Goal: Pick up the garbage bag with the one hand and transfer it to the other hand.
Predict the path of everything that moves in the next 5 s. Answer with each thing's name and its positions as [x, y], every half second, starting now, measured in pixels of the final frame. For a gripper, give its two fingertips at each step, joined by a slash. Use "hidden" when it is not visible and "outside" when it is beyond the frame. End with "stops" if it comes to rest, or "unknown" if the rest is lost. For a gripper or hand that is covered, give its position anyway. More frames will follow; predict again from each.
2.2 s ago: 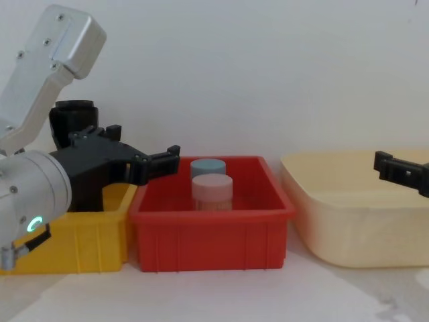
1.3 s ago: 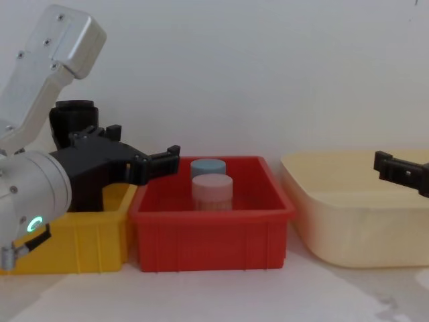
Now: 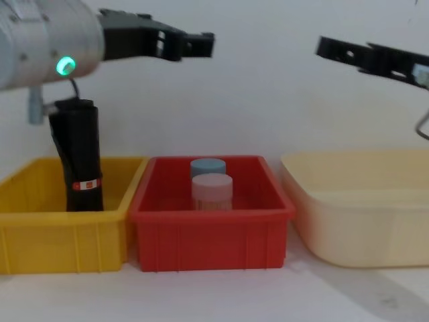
left gripper: [211, 46]/[147, 23] [130, 54]/[94, 46] [94, 93]/[71, 92] [99, 102]/[77, 101] [110, 114]/[87, 111] [118, 120]/[93, 116] [120, 123]/[95, 119] stops
right gripper: [320, 46]/[370, 52] [263, 31]/[308, 34] [255, 58]/[295, 57] [264, 69]/[302, 69] [272, 83]/[308, 82] [264, 104]/[302, 102] [239, 132]/[280, 127] [219, 146]/[263, 138] [201, 158]/[247, 147] [191, 164]/[237, 151] [192, 171]/[236, 158]

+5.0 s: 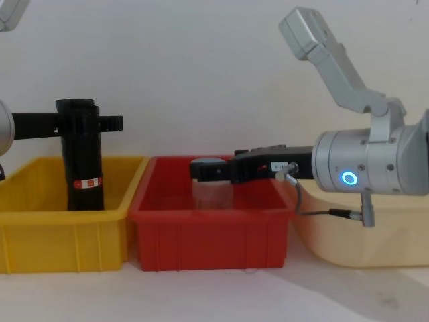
black garbage bag roll: [83, 172] [83, 172] [83, 172] [83, 172] [83, 171] [89, 156] [116, 84] [174, 37] [254, 16] [324, 31] [354, 39]
pink-lidded toothpick jar: [212, 209] [212, 209] [212, 209] [213, 209] [216, 208] [219, 191] [233, 113] [282, 63] [356, 48] [420, 97] [414, 138]
left gripper: [121, 123]/[95, 119] [121, 123]/[95, 119] [120, 123]/[96, 120] [117, 123]/[96, 120] [111, 123]/[97, 121] [116, 108]/[102, 105] [139, 33]/[124, 32] outside outside outside outside
right gripper: [192, 171]/[236, 158] [190, 179]/[235, 165] [190, 182]/[232, 169] [191, 184]/[228, 172] [193, 183]/[225, 173] [197, 165]/[228, 156] [213, 86]/[243, 83] [263, 34]/[292, 35] [338, 15]/[366, 17] [406, 46]/[428, 47] [415, 52]/[428, 52]

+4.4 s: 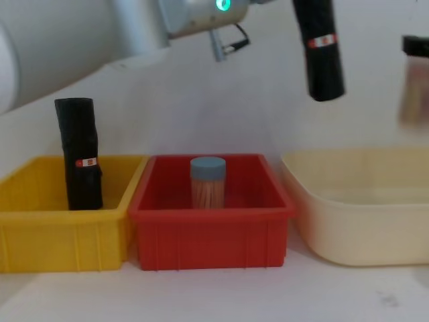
black garbage bag roll: [318, 30] [348, 37] [378, 44] [396, 50] [397, 51] [397, 51] [397, 51] [398, 51] [399, 50] [400, 50] [407, 52]
pink-lidded toothpick jar: [422, 89] [415, 130] [409, 172] [407, 196] stops
right gripper: [404, 45]/[428, 46] [413, 51]/[428, 51] [422, 57]/[428, 57] [419, 54]/[428, 54] [399, 47]/[428, 45] [387, 55]/[425, 47] [380, 65]/[421, 54] [376, 67]/[414, 55] [376, 66]/[406, 56] [375, 64]/[404, 56] [384, 68]/[412, 59]

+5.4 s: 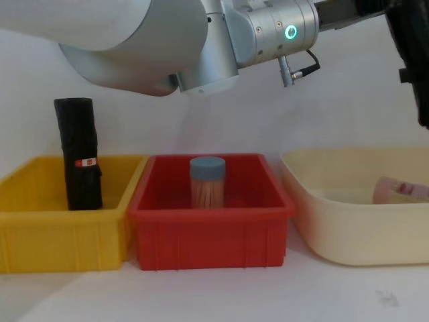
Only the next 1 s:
right gripper: [401, 76]/[428, 67] [428, 92]/[428, 83] outside

